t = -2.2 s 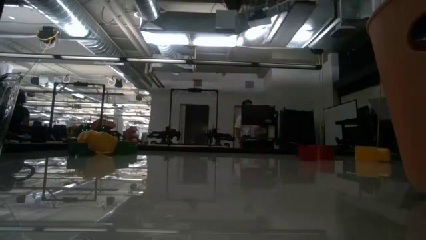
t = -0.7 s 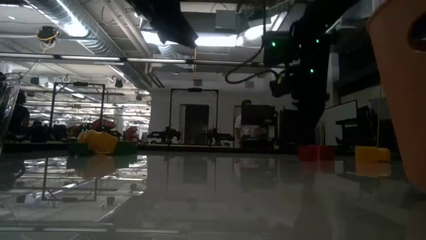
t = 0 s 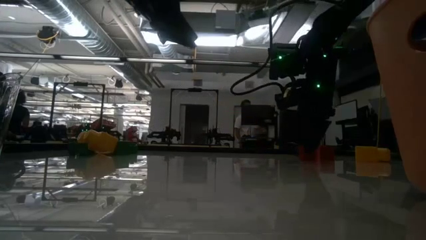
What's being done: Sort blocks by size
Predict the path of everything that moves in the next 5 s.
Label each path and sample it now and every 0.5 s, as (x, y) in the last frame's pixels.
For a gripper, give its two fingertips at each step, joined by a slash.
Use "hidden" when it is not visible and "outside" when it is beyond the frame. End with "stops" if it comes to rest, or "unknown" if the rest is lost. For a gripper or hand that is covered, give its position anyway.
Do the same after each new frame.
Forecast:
small red block: (308, 153) (268, 127) (220, 73) (210, 24) (209, 17) (208, 19) (209, 16) (209, 14) hidden hidden hidden
robot's left gripper: (195, 46)/(196, 40) (187, 35)/(186, 29) (174, 3)/outside outside (210, 5)/(209, 10) (212, 12)/(211, 17) (209, 21)/(208, 26) (208, 13)/(207, 18) outside outside outside
robot's right gripper: (311, 155)/(313, 152) (276, 142)/(278, 145) (210, 40)/(209, 52) (210, 5)/(207, 18) (210, 5)/(207, 19) (210, 4)/(207, 17) (210, 4)/(207, 18) (209, 7)/(206, 21) (212, 6)/(206, 31) (213, 32)/(210, 56) (213, 33)/(210, 56)

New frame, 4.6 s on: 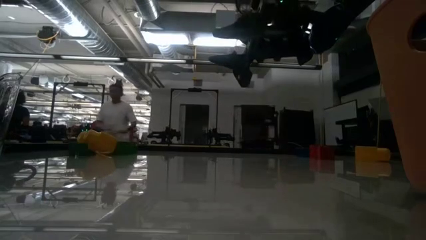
small green block: (120, 148) (120, 148) (120, 148) (120, 148) (120, 148) (120, 148) (120, 148) (123, 148) (132, 134) hidden hidden
small green block: (80, 149) (80, 149) (80, 149) (80, 149) (80, 149) (80, 149) (80, 149) (73, 149) stops
robot's left gripper: outside outside (41, 32)/(33, 20) (116, 65)/(121, 62) (124, 95)/(129, 96) (120, 133)/(123, 135) (123, 137)/(129, 138) (114, 156)/(119, 158) (128, 148)/(131, 149) (87, 85)/(89, 81) outside
robot's right gripper: (213, 33)/(210, 56) (213, 34)/(210, 57) (213, 33)/(210, 57) (213, 34)/(210, 57) (213, 34)/(210, 57) (213, 34)/(210, 57) (214, 37)/(211, 60) (214, 37)/(211, 60) (214, 37)/(211, 60) (215, 44)/(212, 65) (215, 55)/(214, 75)

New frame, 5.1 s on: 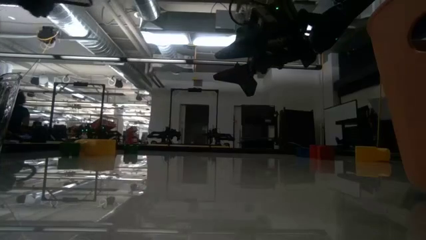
small green block: (71, 149) (71, 149) (71, 149) (71, 149) (72, 148) (75, 148) (63, 128) (39, 95) (15, 62) hidden hidden
robot's left gripper: outside outside (87, 74)/(83, 62) (77, 115)/(78, 115) (65, 140)/(64, 143) (69, 152)/(70, 155) (83, 151)/(85, 153) (88, 139)/(89, 139) (30, 47)/(25, 36) outside (7, 62)/outside

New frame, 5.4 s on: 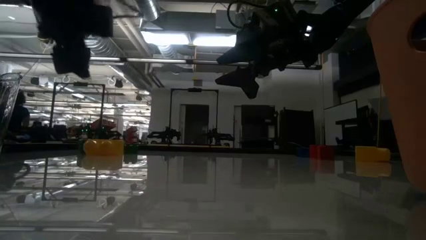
small green block: (85, 147) (85, 147) (85, 147) (85, 147) (85, 147) (85, 147) (82, 138) (64, 94) hidden hidden hidden
robot's left gripper: (87, 78)/(86, 65) (88, 112)/(94, 112) (79, 124)/(86, 124) (80, 135)/(86, 136) (85, 135)/(91, 136) (85, 146)/(91, 148) (91, 147)/(94, 147) (70, 101)/(72, 99) (5, 43)/(7, 32) outside outside
robot's right gripper: (217, 60)/(216, 79) (217, 60)/(216, 79) (217, 60)/(216, 79) (217, 60)/(216, 79) (218, 61)/(216, 80) (218, 61)/(216, 80) (219, 63)/(218, 82) (241, 68)/(246, 82) (282, 114)/(294, 119) (300, 123)/(314, 125) (302, 123)/(317, 126)

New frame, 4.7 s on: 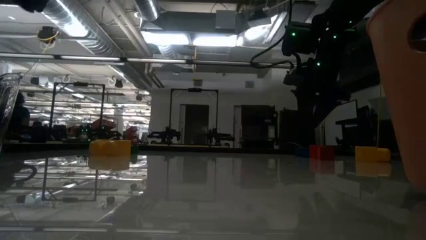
small red block: (326, 153) (326, 153) (326, 153) (326, 153) (325, 153) (315, 155) (238, 105) (219, 63) (209, 38) (208, 25) (208, 18)
robot's left gripper: outside outside (4, 71)/outside (31, 70)/(11, 61) (32, 68)/(12, 59) (63, 57)/(48, 46) (138, 42)/(135, 38) (192, 45)/(195, 47) (199, 41)/(202, 42) (207, 30)/(210, 31) (207, 29)/(210, 30)
robot's right gripper: (303, 124)/(317, 126) (303, 125)/(319, 128) (314, 138)/(333, 138) (317, 148)/(337, 147) (323, 158)/(339, 155) (312, 157)/(323, 157) (232, 99)/(238, 110) (208, 44)/(210, 60) (203, 26)/(204, 43) (201, 13)/(201, 30) (200, 10)/(201, 31)

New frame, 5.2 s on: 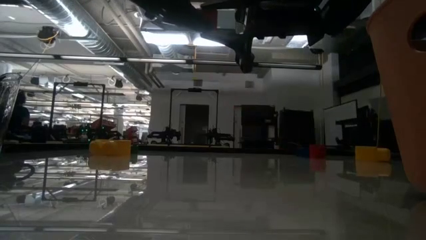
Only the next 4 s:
small red block: (208, 17) (76, 13) hidden hidden hidden hidden hidden hidden hidden
robot's left gripper: (207, 27)/(210, 27) (137, 2)/outside outside outside (94, 74)/(94, 71) (128, 92)/(133, 92) (127, 126)/(128, 126) (135, 145)/(136, 148) (136, 143)/(137, 145)
robot's right gripper: (200, 7)/(201, 34) (209, 26)/(208, 51) (216, 59)/(219, 80) (216, 61)/(220, 82) (216, 61)/(220, 81) (218, 68)/(222, 87) (223, 77)/(228, 96) (223, 80)/(228, 98) (224, 82)/(229, 99)

